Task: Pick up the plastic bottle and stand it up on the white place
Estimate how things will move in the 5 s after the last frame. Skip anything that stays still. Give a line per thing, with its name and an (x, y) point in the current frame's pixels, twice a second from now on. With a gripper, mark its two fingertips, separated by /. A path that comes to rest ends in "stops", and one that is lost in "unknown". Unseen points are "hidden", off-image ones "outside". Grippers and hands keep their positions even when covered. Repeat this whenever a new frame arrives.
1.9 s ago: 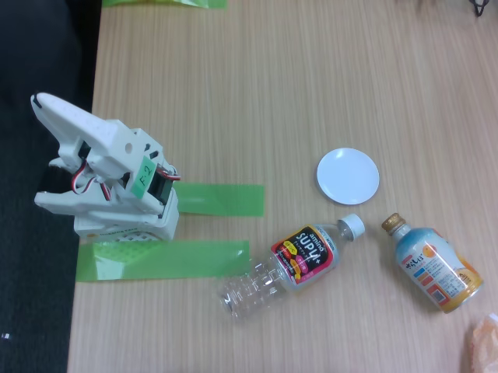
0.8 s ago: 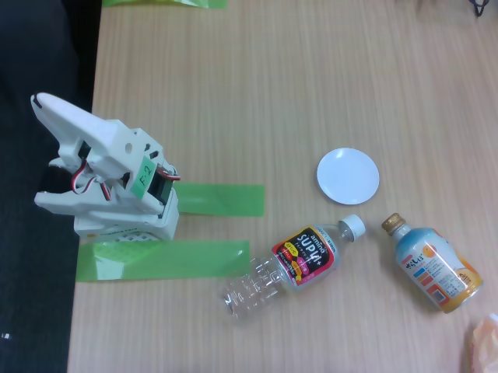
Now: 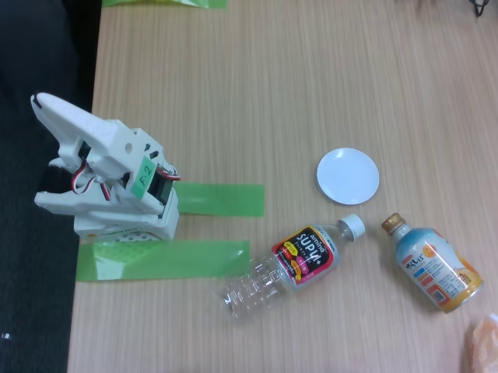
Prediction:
gripper: (32, 94)/(32, 94) (32, 94)/(32, 94) (32, 94)/(32, 94) (32, 94)/(32, 94) (32, 94)/(32, 94) (32, 94)/(32, 94) (117, 54)/(99, 43) (249, 116)/(242, 78) (356, 93)/(382, 74) (350, 94)/(381, 93) (353, 125)/(384, 130)

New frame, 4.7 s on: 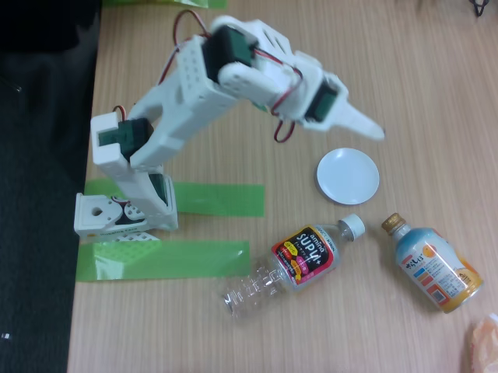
clear plastic bottle with white cap: (290, 266) (290, 266) (290, 266) (290, 266) (290, 266) (285, 263) (285, 268) (284, 271) (285, 274) (296, 247) (282, 180)
gripper: (344, 117)/(375, 120) (349, 134)/(379, 140) (357, 160)/(385, 168) (351, 203)/(377, 217) (344, 213)/(369, 228) (345, 219)/(369, 233) (341, 223)/(364, 237) (344, 229)/(356, 236) (349, 232)/(361, 240) (362, 180)/(376, 186) (324, 91)/(338, 93)

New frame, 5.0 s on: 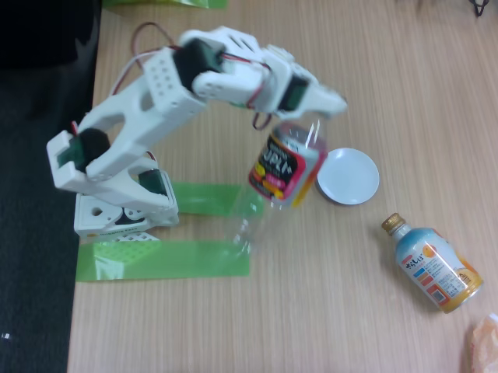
clear plastic bottle with white cap: (282, 180) (324, 127) (358, 86) (374, 105) (372, 133) (362, 137) (358, 145) (365, 142) (364, 137) (367, 135) (372, 134)
gripper: (324, 91)/(338, 93) (350, 22)/(362, 24) outside (409, 39)/(419, 48) (401, 53)/(409, 64) (382, 60)/(390, 70) (392, 83)/(401, 92) (399, 72)/(408, 80) (393, 61)/(402, 68) (393, 62)/(403, 69) (399, 67)/(408, 75)

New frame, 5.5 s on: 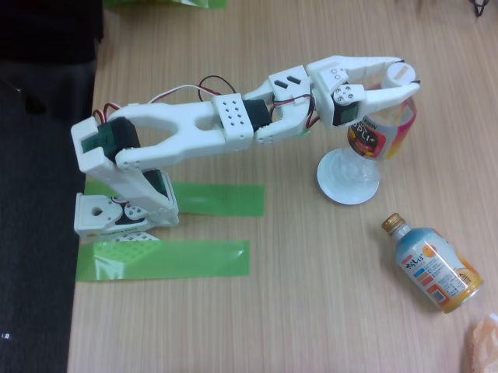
clear plastic bottle with white cap: (377, 133) (377, 133) (367, 135) (365, 137) (363, 139) stops
gripper: (405, 60)/(414, 67) (405, 60)/(414, 68) (393, 62)/(402, 70) (388, 72)/(397, 79) (383, 77)/(392, 85) (384, 77)/(393, 86) (382, 78)/(402, 92) (340, 51)/(345, 58) (275, 79)/(240, 61) (247, 93)/(202, 65) (246, 115)/(203, 81)

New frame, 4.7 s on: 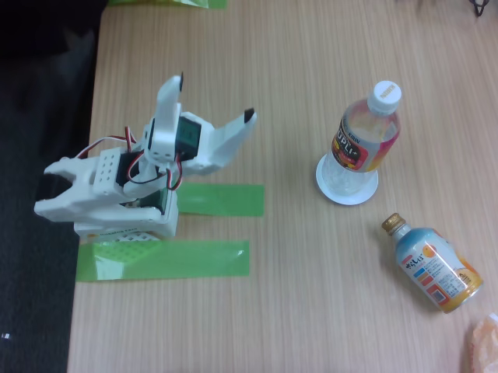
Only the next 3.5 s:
gripper: (246, 108)/(201, 76) (256, 124)/(229, 100) (176, 101)/(150, 89) (97, 91)/(91, 90) (44, 90)/(44, 90) (34, 91)/(34, 91) stops

